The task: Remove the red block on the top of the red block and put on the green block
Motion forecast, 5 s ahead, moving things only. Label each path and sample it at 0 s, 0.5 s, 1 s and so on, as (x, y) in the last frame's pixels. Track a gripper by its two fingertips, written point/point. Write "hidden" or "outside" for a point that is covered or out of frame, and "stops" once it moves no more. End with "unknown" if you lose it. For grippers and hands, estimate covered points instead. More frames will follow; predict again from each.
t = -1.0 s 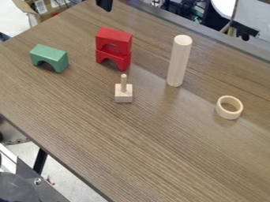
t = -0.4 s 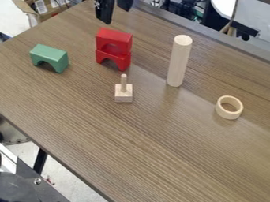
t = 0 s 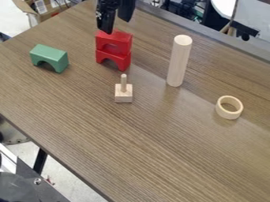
red arch block: (114, 41) (113, 41) (111, 44) (100, 17) (76, 22) (57, 27) (48, 31) (49, 35) (49, 37) (49, 40) (49, 42)
black robot gripper: (108, 33)/(126, 21) (109, 46)/(125, 33) (107, 54)/(119, 38) (94, 29)/(106, 14) (69, 34)/(84, 18) (50, 38)/(65, 22) (42, 42)/(57, 26) (44, 46)/(58, 30) (44, 48)/(58, 32) (44, 51)/(58, 35) (44, 55)/(60, 37)

